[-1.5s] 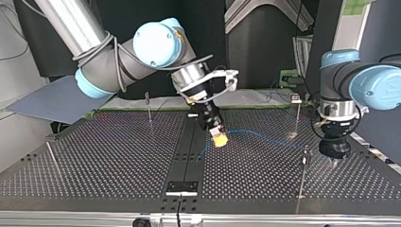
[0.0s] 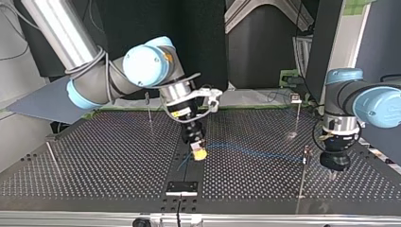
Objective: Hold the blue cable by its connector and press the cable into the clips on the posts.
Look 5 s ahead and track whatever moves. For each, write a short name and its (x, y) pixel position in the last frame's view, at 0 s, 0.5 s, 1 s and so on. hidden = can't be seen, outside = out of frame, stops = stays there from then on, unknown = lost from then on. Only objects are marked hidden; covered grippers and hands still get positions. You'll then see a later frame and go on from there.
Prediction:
robot's left gripper: (335, 178) (334, 178) (332, 174) (330, 159) (319, 135) (331, 146) (325, 138) (312, 133) stops
robot's right gripper: (201, 150) (194, 154) stops

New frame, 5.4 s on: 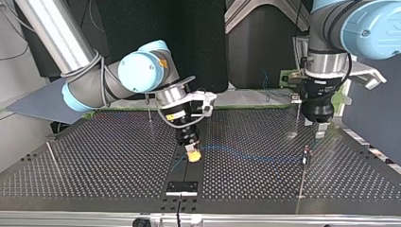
blue cable: (266, 155) (266, 155) (266, 155) (266, 155) (266, 155) (266, 155) (265, 154) (265, 145) (264, 135) (262, 129) (260, 123)
robot's left gripper: (315, 130) (305, 131) (289, 141) (285, 157) (282, 167) (284, 167) (284, 165) (278, 159) (262, 143) (254, 130) (243, 114)
robot's right gripper: (196, 151) (195, 152) (194, 152) (193, 153) (194, 153) (195, 152) (195, 152) (196, 149) (194, 134) (188, 123) (183, 115)

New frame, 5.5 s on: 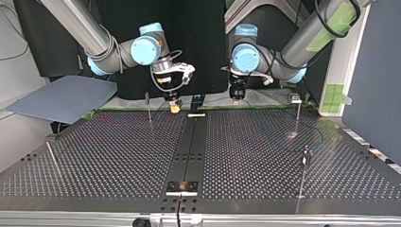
blue cable: (258, 117) (255, 116) (253, 114) (250, 112) (247, 110) (244, 109) (242, 107) (239, 104) (236, 101) (234, 102) (233, 105)
robot's left gripper: (236, 104) (225, 101) (219, 95) (212, 89) (205, 79) (193, 74) (191, 75) (182, 69) (178, 64) (171, 73) (162, 84)
robot's right gripper: (177, 107) (178, 88) (173, 78) (169, 65) (161, 66) (154, 73) (145, 73) (135, 74) (128, 78) (124, 80) (124, 82)

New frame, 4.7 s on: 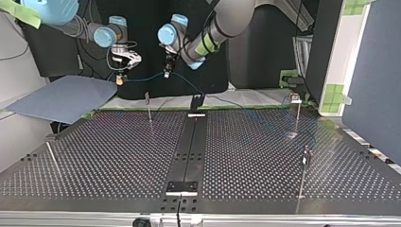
blue cable: (234, 103) (232, 107) (231, 109) (230, 110) (228, 110) (227, 110) (226, 108) (226, 105) (226, 110) (226, 110) (225, 115)
robot's left gripper: (167, 77) (160, 90) (162, 94) (165, 96) (165, 93) (162, 94) (159, 95) (158, 95) (162, 92) (160, 96) (165, 105)
robot's right gripper: (123, 80) (126, 83) (123, 86) (120, 88) (118, 90) (113, 93) stops

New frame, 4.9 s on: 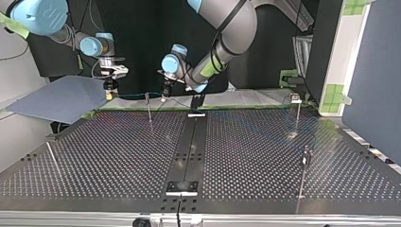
blue cable: (226, 113) (224, 122) (222, 122) (223, 118) (224, 114) (224, 111) stops
robot's left gripper: (164, 101) (168, 113) (168, 112) (169, 106) (162, 98) (157, 88) (156, 91) (155, 91) (155, 90) (158, 91) (160, 96)

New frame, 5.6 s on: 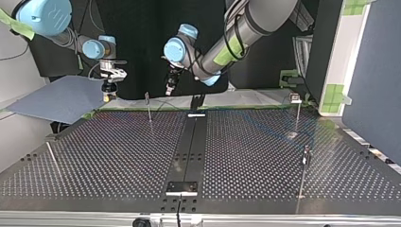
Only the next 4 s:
robot's left gripper: (169, 90) (172, 85) (173, 84) (178, 80) (186, 73) (195, 69) (209, 63) (216, 58) (216, 58)

